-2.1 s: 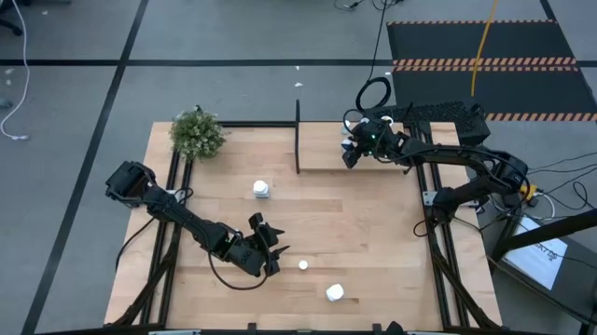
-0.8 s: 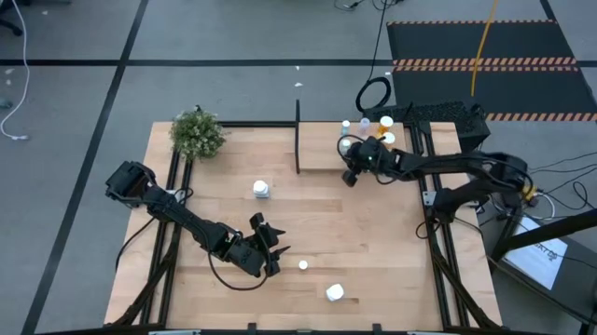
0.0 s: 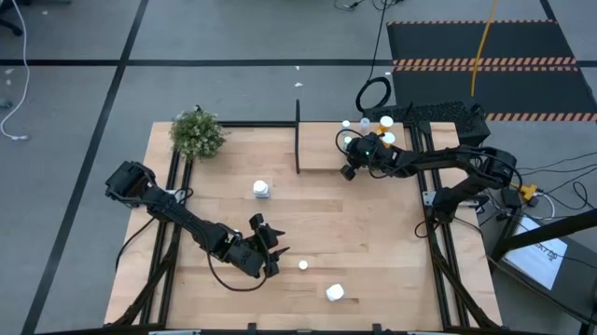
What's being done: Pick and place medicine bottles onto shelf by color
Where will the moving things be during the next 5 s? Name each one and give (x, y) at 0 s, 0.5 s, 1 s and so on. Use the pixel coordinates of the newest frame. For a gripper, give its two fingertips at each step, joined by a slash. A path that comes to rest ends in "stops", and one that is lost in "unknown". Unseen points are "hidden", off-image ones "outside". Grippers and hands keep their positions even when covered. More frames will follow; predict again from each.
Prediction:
robot's left gripper: (285, 233)/(289, 247) (285, 233)/(289, 247) (285, 233)/(289, 247) (285, 233)/(289, 247) (285, 233)/(289, 247) (285, 233)/(289, 247) (285, 233)/(289, 247) (290, 235)/(294, 250) (294, 257)/(295, 274) (290, 263)/(290, 281) (305, 263)/(305, 279)
robot's right gripper: (344, 152)/(346, 150) (345, 152)/(347, 150) (346, 150)/(348, 148) (347, 150)/(348, 148) (348, 148)/(350, 146) (347, 146)/(349, 144) (350, 150)/(352, 148) (365, 154)/(367, 151) (367, 158)/(369, 156) (366, 157)/(367, 154) (364, 165)/(365, 162)

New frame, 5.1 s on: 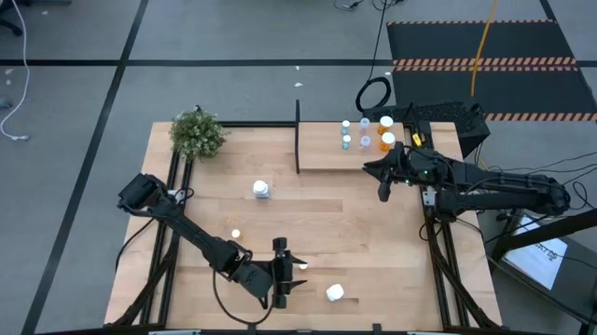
small orange bottle with white cap: (303, 265) (303, 265) (303, 265) (303, 265) (303, 265) (303, 265) (303, 265) (303, 265) (303, 265) (303, 264) (300, 248)
robot's left gripper: (306, 264)/(306, 280) (307, 265)/(305, 283) (297, 258)/(296, 281) (305, 256)/(304, 276) (304, 252)/(304, 272) (304, 253)/(304, 273) (301, 254)/(302, 273) (300, 255)/(301, 274) (303, 260)/(303, 271) (304, 262)/(304, 268) (303, 245)/(303, 252)
robot's right gripper: (363, 167)/(364, 165) (362, 171)/(363, 168) (361, 173)/(362, 171) (361, 174)/(362, 171) (361, 173)/(362, 171) (361, 173)/(362, 171) (361, 173)/(362, 171) (361, 174)/(362, 171) (361, 173)/(362, 171) (359, 175)/(359, 172) (334, 196)/(333, 193)

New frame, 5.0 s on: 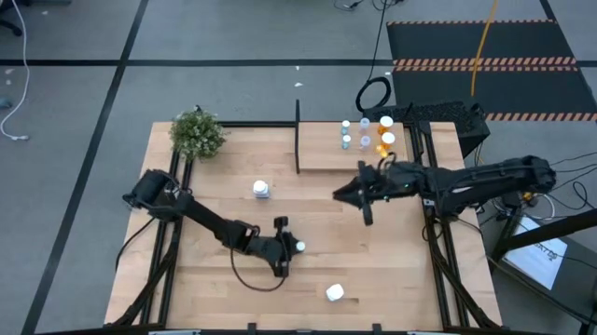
small orange bottle with white cap: (300, 248) (298, 228) (298, 228) (298, 228) (299, 228) (302, 224) (313, 206) (326, 162) (332, 114) (330, 126) (331, 128)
robot's left gripper: (303, 245)/(303, 252) (298, 224)/(299, 231) (297, 225)/(298, 231) (299, 225)/(300, 231) (299, 224)/(300, 231) (299, 225)/(300, 233) (296, 217)/(302, 237) (298, 209)/(305, 225) (299, 199)/(306, 214) stops
robot's right gripper: (334, 196)/(333, 193) (310, 224)/(310, 219) (299, 232)/(297, 219) (299, 232)/(297, 219) (298, 229)/(296, 217) (298, 229)/(297, 221) (309, 215)/(309, 207) (327, 145)/(329, 137) (331, 114)/(333, 108) (328, 125)/(330, 119) (329, 126)/(331, 121)

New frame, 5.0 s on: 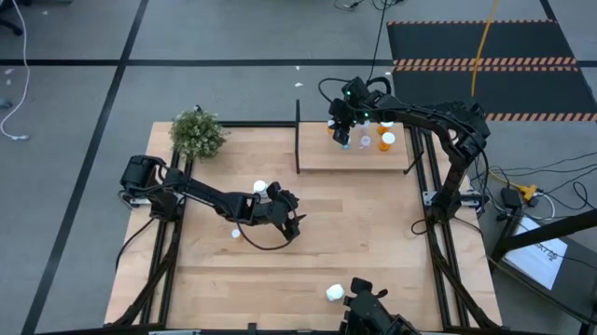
robot's left gripper: (298, 199)/(305, 214) (298, 199)/(305, 214) (298, 201)/(305, 216) (298, 201)/(305, 216) (298, 201)/(305, 216) (298, 201)/(305, 216) (298, 201)/(305, 216) (298, 201)/(305, 216) (298, 203)/(305, 217) (298, 214)/(303, 230) (270, 227)/(275, 244)
robot's right gripper: (329, 126)/(331, 121) (330, 127)/(332, 121) (329, 127)/(331, 122) (329, 127)/(331, 122) (329, 127)/(332, 121) (329, 128)/(333, 119) (330, 126)/(334, 117) (330, 125)/(334, 115) (333, 130)/(337, 120) (348, 172)/(351, 159) (348, 196)/(350, 182)

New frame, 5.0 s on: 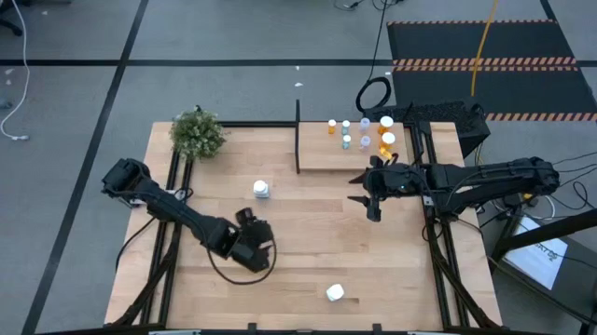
small orange bottle with white cap: hidden hidden (237, 235) (237, 235) (237, 235) (237, 235) (237, 235) (241, 235) (256, 233) (277, 225) (280, 224)
robot's left gripper: (270, 227)/(275, 244) (246, 236)/(253, 252) (235, 234)/(242, 251) (226, 234)/(234, 249) (233, 228)/(239, 242) (238, 230)/(242, 243) (239, 233)/(241, 241) (242, 233)/(244, 240) (258, 232)/(259, 238) (279, 223)/(280, 230) (281, 223)/(283, 229)
robot's right gripper: (348, 196)/(350, 182) (349, 199)/(349, 185) (348, 199)/(349, 186) (341, 199)/(342, 185) (340, 198)/(341, 185) (340, 198)/(341, 184) (340, 198)/(341, 184) (335, 195)/(336, 181) (312, 200)/(314, 188) (290, 228)/(290, 215) (284, 229)/(284, 216)

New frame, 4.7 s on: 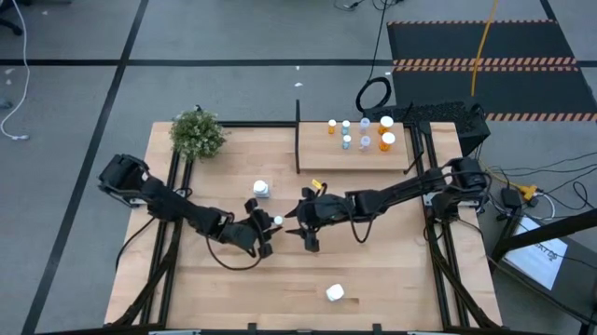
small orange bottle with white cap: (278, 223) (281, 225) (283, 226) (283, 226) (283, 227) (286, 219) (298, 195) (318, 159) (331, 137) (330, 139) (332, 142)
robot's left gripper: (280, 221)/(282, 227) (282, 223)/(284, 229) (286, 224)/(288, 231) (286, 223)/(287, 230) (286, 223)/(287, 230) (283, 219)/(289, 235) (281, 225)/(288, 244) stops
robot's right gripper: (286, 230)/(285, 216) (285, 230)/(284, 216) (283, 230)/(283, 216) (282, 228)/(282, 216) (283, 227)/(282, 220) (284, 227)/(283, 220) (295, 195)/(295, 187) (320, 153)/(321, 146) (330, 135)/(332, 128) (328, 136)/(329, 130) (331, 141)/(332, 135)

